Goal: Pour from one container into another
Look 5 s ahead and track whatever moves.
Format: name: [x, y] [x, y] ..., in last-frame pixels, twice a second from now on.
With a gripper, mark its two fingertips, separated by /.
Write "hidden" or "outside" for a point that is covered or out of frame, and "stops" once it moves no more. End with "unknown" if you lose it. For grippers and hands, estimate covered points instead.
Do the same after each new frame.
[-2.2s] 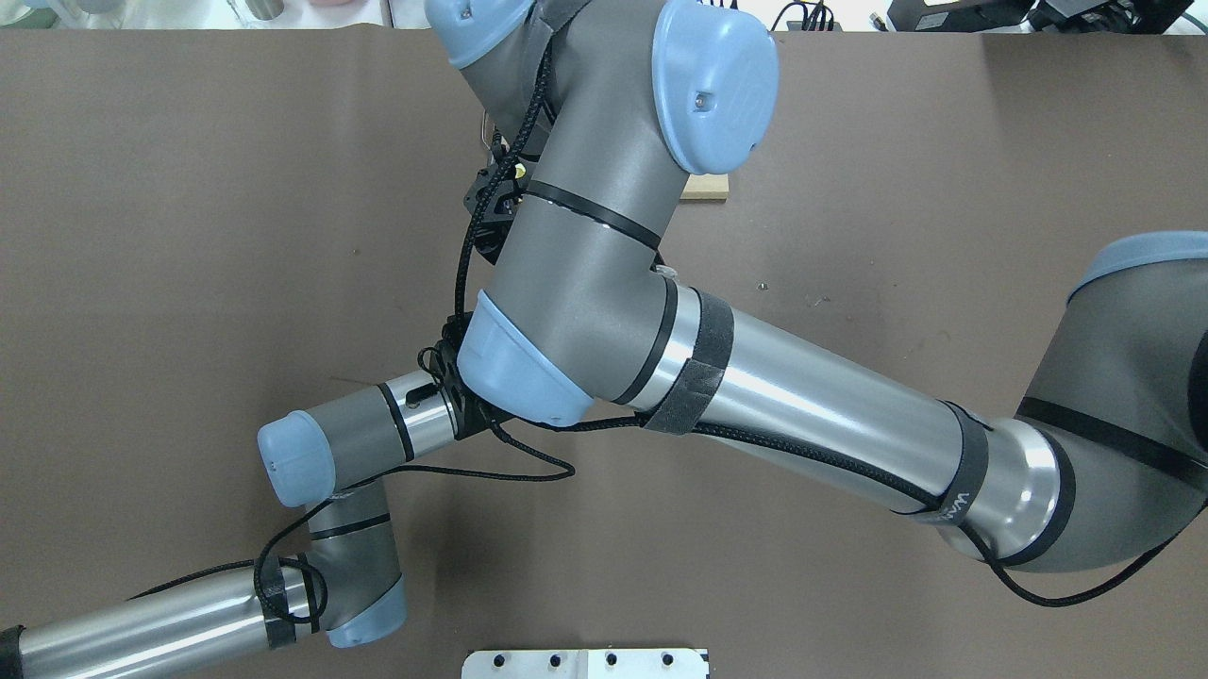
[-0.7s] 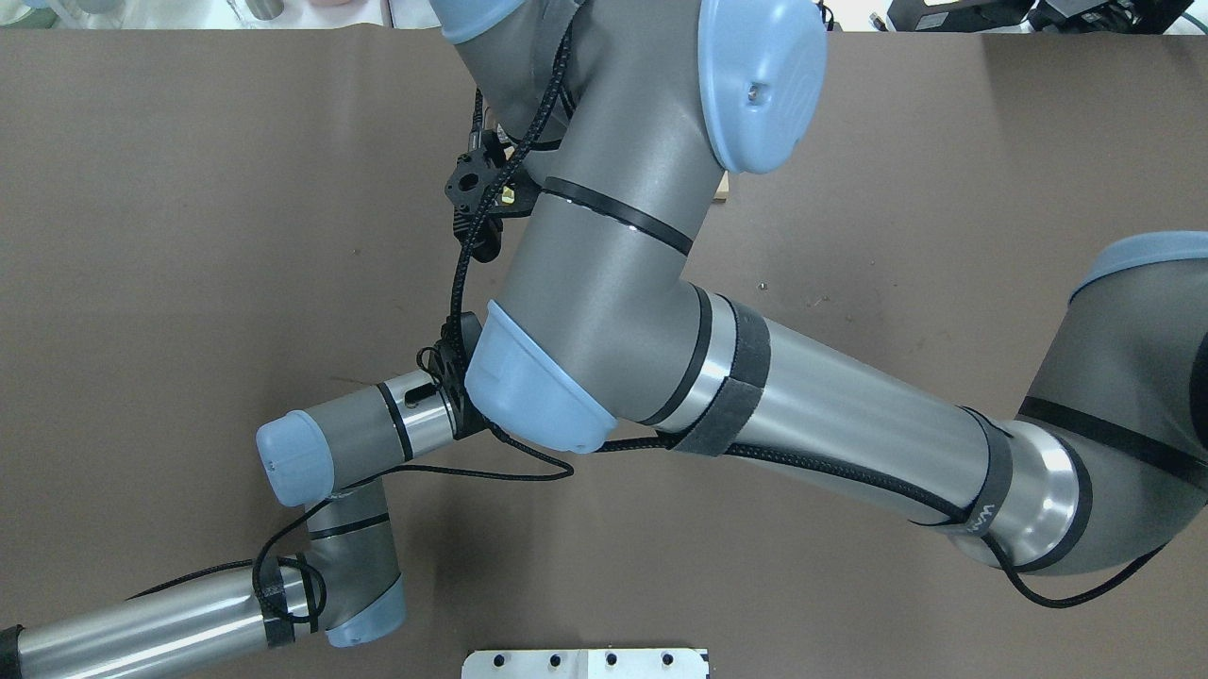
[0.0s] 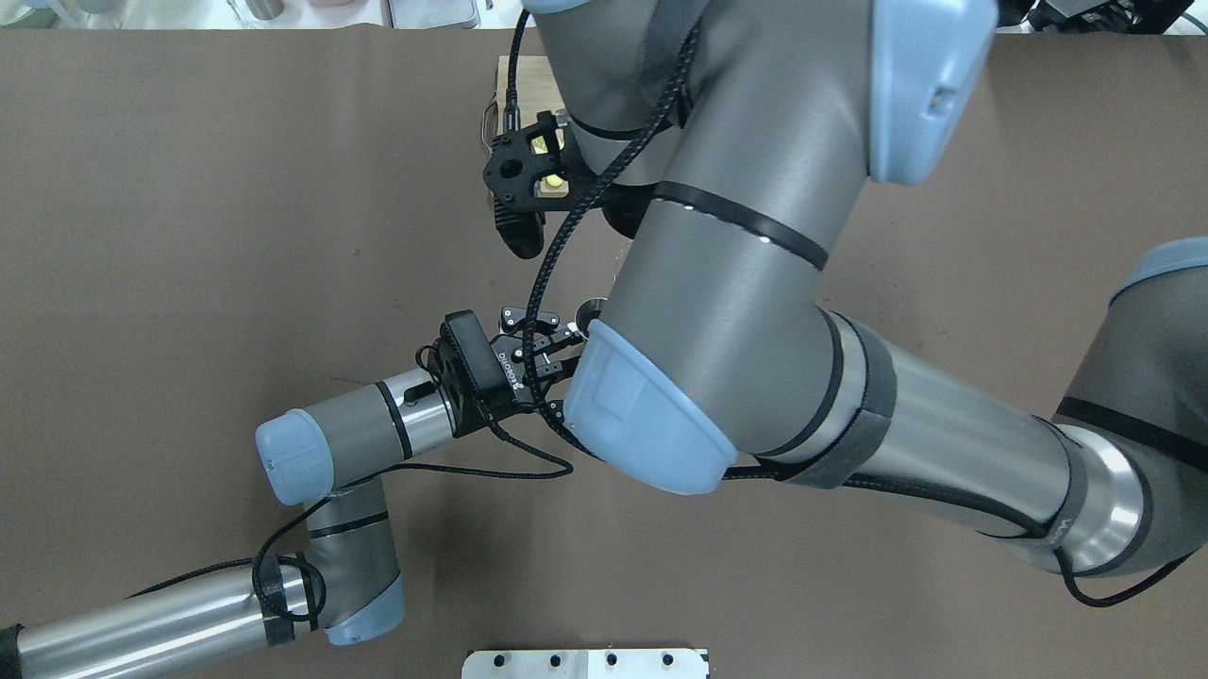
steel jigger: [595, 321] [560, 271] [517, 211] [454, 173] [386, 142] [340, 120] [312, 107] [301, 105] [292, 113] [302, 132] [318, 155]
small clear glass cup: hidden [762, 204] [817, 173] [852, 149] [879, 128] [913, 144] [952, 189] [951, 207] [935, 245] [918, 272] [907, 286]
robot's left gripper: [601, 319]/[609, 335] [567, 271]/[576, 286] [526, 215]/[536, 229] [473, 170]/[484, 184] [396, 132]/[408, 145] [338, 121]/[351, 132] [320, 105]/[334, 117] [302, 98]/[317, 107] [306, 116]/[321, 123] [304, 132]/[320, 136] [321, 156]/[337, 160]
robot's right gripper: [703, 292]/[694, 245] [776, 254]/[765, 207] [827, 224]/[816, 179] [838, 177]/[826, 136] [858, 144]/[846, 110] [902, 186]/[888, 152] [935, 222]/[921, 189] [937, 241]/[929, 208] [906, 267]/[903, 235] [901, 303]/[900, 271] [888, 321]/[887, 289]

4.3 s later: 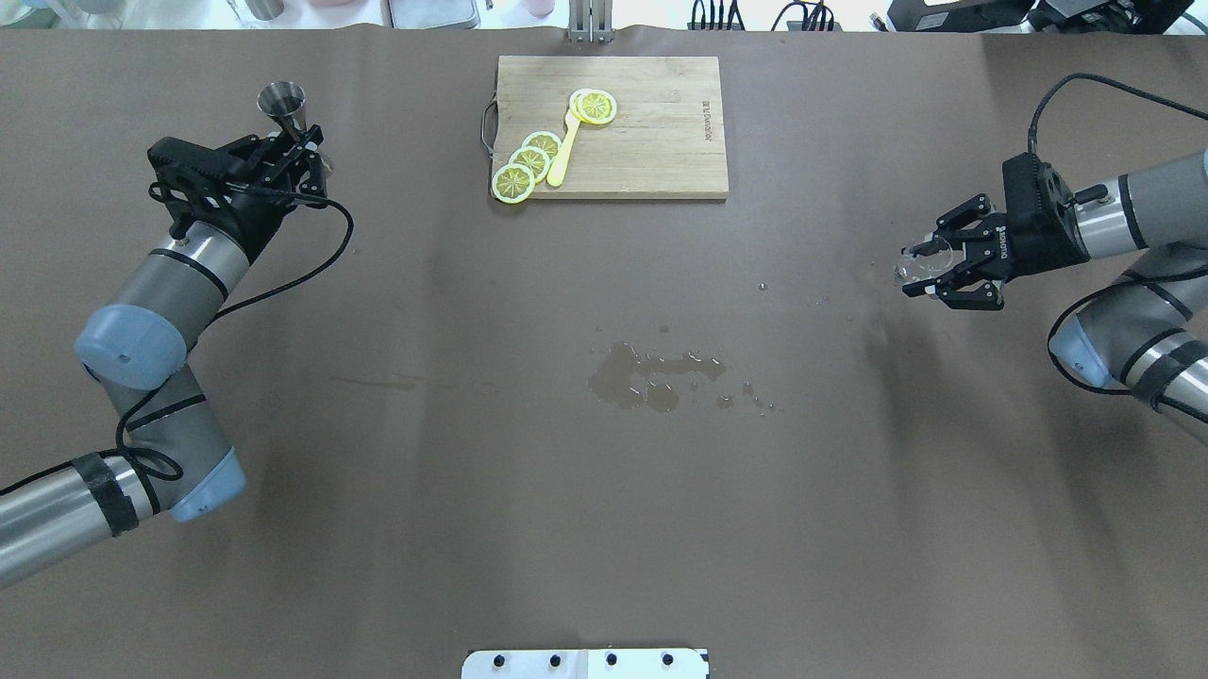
steel jigger: [294, 123] [311, 145] [328, 167] [345, 190] [352, 198] [359, 211] [360, 218] [362, 225] [362, 232] [362, 239] [364, 243]
small clear glass cup: [923, 266] [912, 280] [901, 295] [889, 309] stops
robot's left gripper: [303, 125]/[319, 130] [312, 145]/[328, 149] [338, 180]/[353, 184] [350, 198]/[365, 203] [359, 212]/[374, 216] [360, 217]/[374, 222] [362, 222]/[376, 227] [364, 230]/[379, 234] [367, 237]/[382, 242] [367, 243]/[381, 248] [369, 248]/[384, 252]
robot's right gripper: [900, 287]/[899, 256] [895, 314]/[894, 282] [877, 329]/[877, 298] [870, 331]/[871, 300] [870, 331]/[870, 300] [875, 339]/[877, 287] [881, 337]/[882, 278] [886, 324]/[889, 265] stops

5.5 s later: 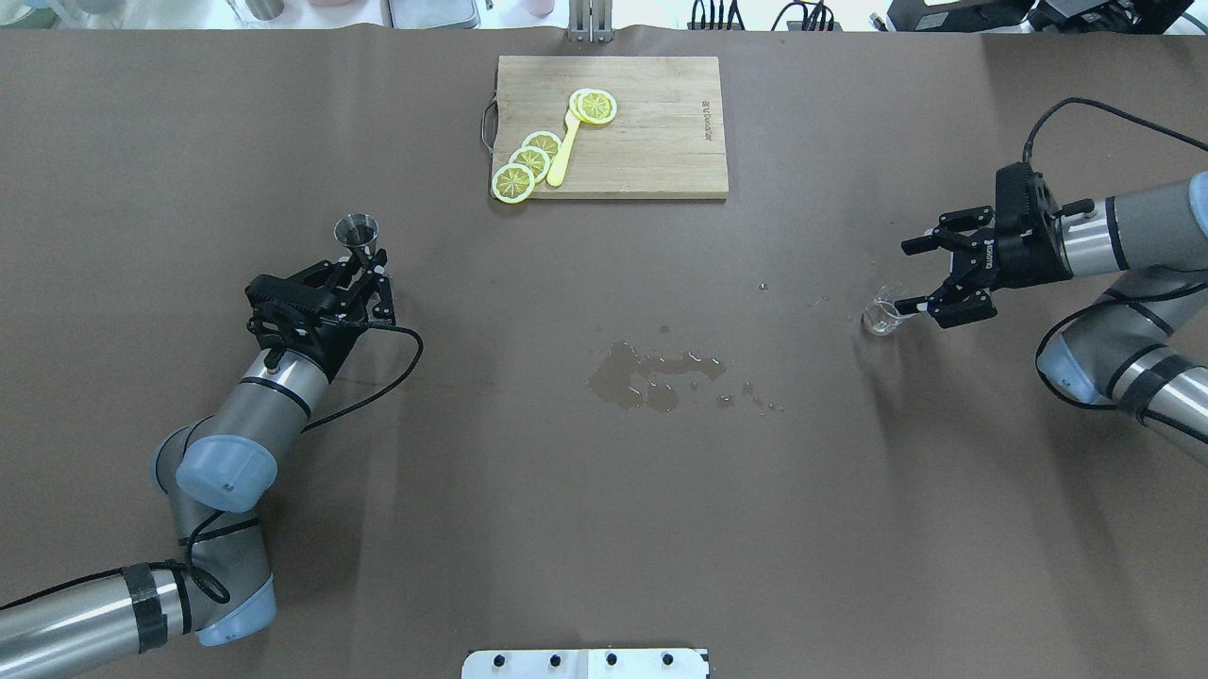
steel jigger: [366, 245] [367, 249] [368, 252] [368, 253] [370, 256] [371, 260] [373, 264] stops
robot's left gripper: [369, 248]/[384, 252] [369, 250]/[384, 254] [372, 254]/[387, 259] [373, 255]/[388, 259] [374, 259]/[388, 263] [374, 260]/[389, 264] [370, 260]/[393, 267] [369, 260]/[393, 267] [366, 259]/[396, 268] [350, 258]/[407, 275] [331, 259]/[397, 279]
robot's right gripper: [892, 304]/[898, 249] [928, 259]/[938, 207] [949, 200]/[970, 157] [969, 167]/[1007, 140] [1036, 168]/[1086, 142] [1127, 168]/[1194, 156] outside outside outside outside outside

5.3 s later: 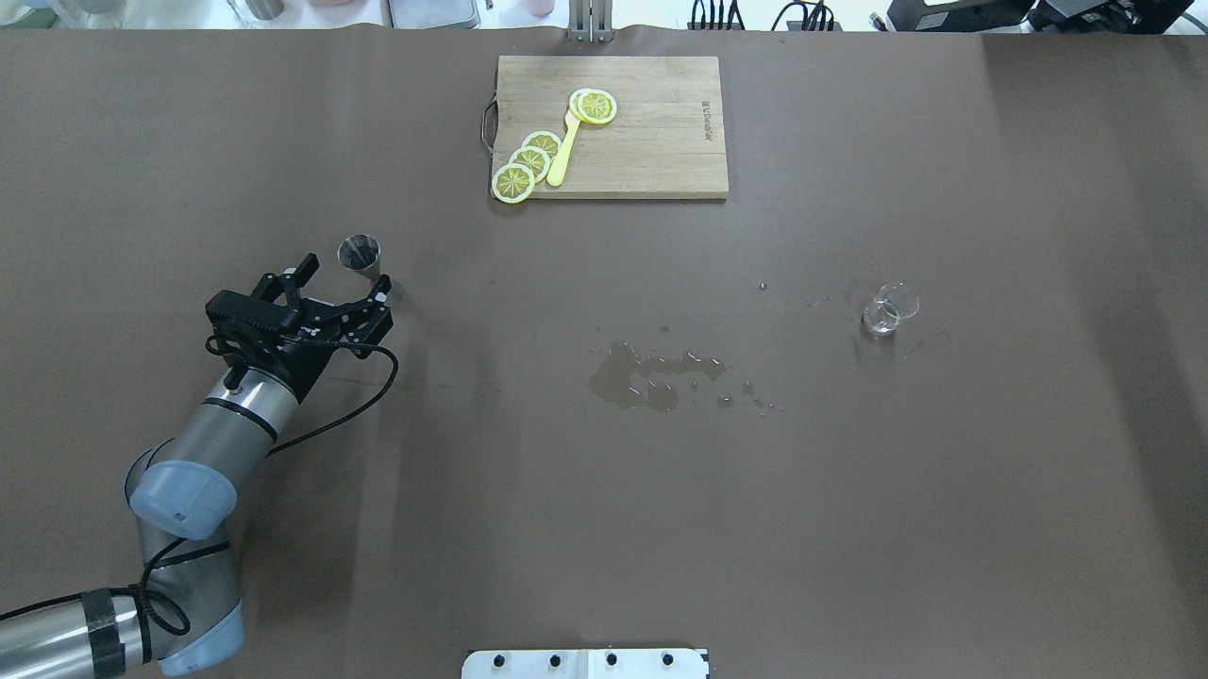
robot's left gripper: [320, 259]/[387, 279] [292, 255]/[362, 276] [213, 256]/[293, 282] [155, 275]/[233, 308] [116, 316]/[185, 347] [9, 298]/[77, 325] outside outside outside outside outside

